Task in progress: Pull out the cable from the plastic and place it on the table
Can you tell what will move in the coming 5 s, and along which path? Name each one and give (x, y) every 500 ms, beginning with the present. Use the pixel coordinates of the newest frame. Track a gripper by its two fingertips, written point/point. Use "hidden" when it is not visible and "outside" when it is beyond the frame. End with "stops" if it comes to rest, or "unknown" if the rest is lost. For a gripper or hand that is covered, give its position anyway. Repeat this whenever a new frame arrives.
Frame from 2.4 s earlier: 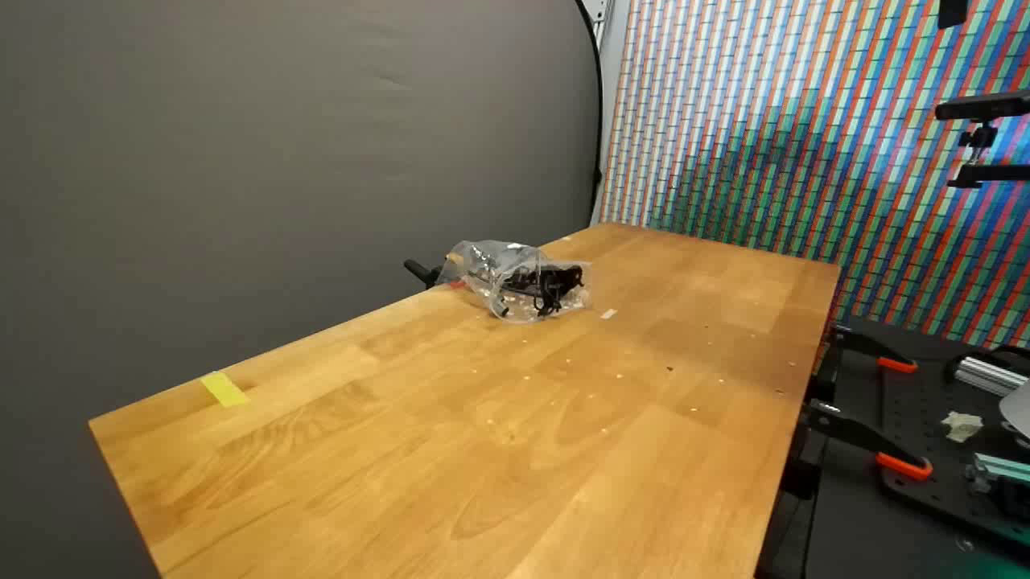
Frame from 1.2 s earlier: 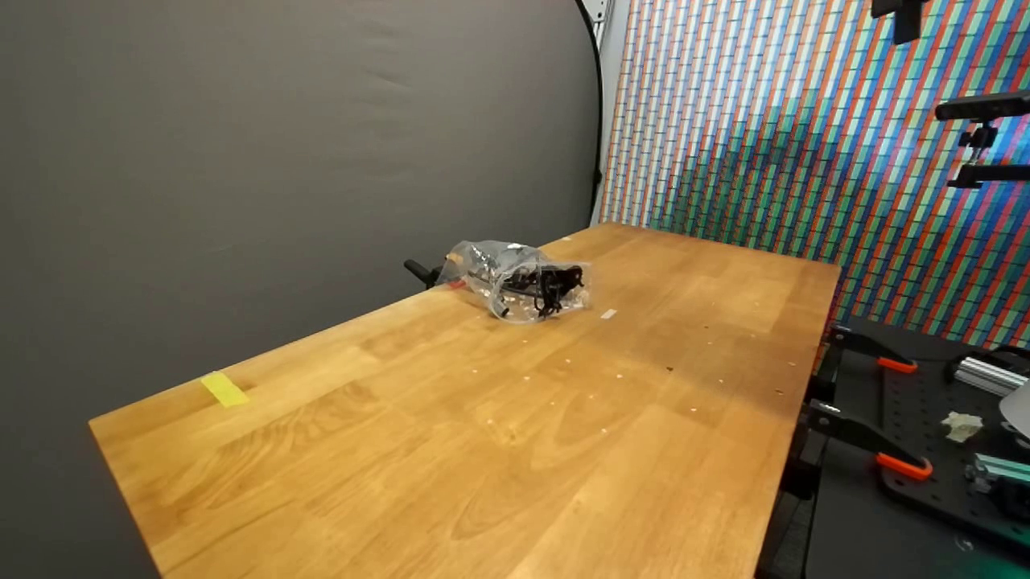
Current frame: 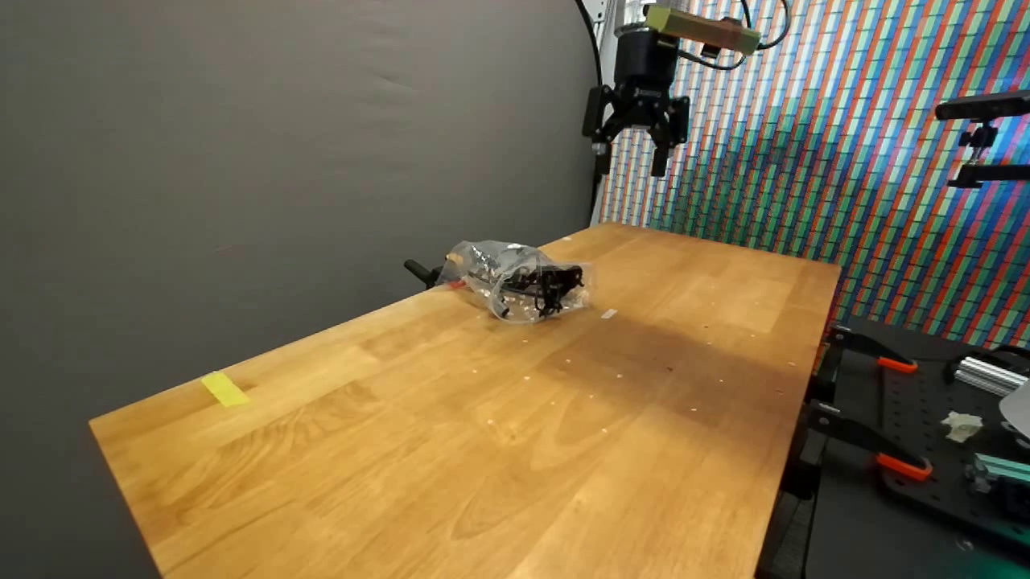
black cable with brackets: (538, 286) (538, 286) (538, 286) (538, 286) (538, 286) (538, 286) (537, 285) (537, 285) (549, 274) (590, 235) (632, 196)
gripper: (656, 176)/(606, 175) (630, 222)/(575, 222) (612, 266)/(558, 269) (592, 294)/(541, 299) (569, 292)/(521, 296) (554, 280)/(510, 285) (539, 275)/(520, 278) (531, 270)/(527, 271) (555, 271)/(552, 272) (585, 221)/(581, 222) (658, 120)/(653, 121)

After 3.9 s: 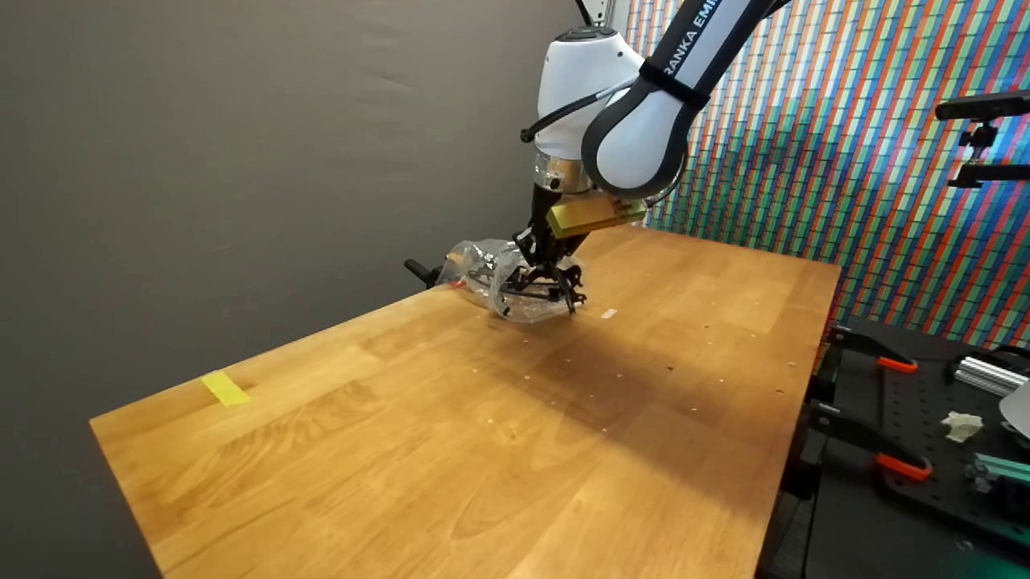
black cable with brackets: (538, 285) (579, 246) (621, 207) (658, 171) (630, 173) (602, 175) (583, 184) (559, 162) (535, 139) (542, 179) (549, 220)
clear plastic bag: (510, 280) (519, 280) (528, 281) (535, 281) (525, 281) (515, 281) (509, 282) (509, 283) (513, 283) (520, 284) (527, 284)
gripper: (547, 275)/(544, 276) (570, 241)/(567, 242) (636, 148)/(631, 149) (725, 46)/(720, 47) (722, 1)/(716, 2) outside outside outside outside outside outside

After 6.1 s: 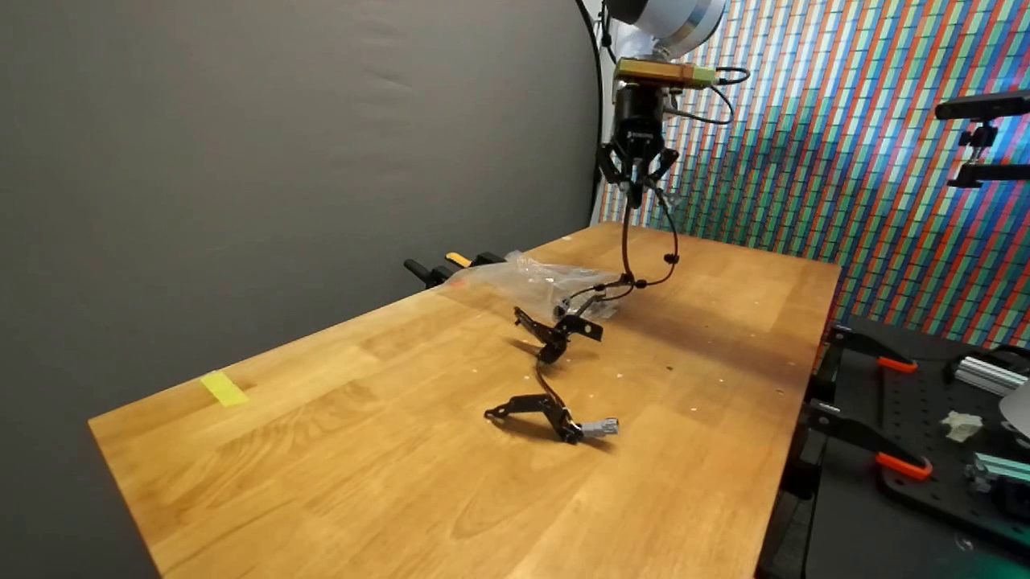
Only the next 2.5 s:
black cable with brackets: (586, 320) (607, 321) (626, 309) (630, 303) (636, 313) (641, 323)
gripper: (639, 210)/(635, 209) (664, 232)/(661, 232) (694, 226)/(681, 231) (680, 179)/(644, 196) (647, 145)/(601, 155) (636, 139)/(586, 139)

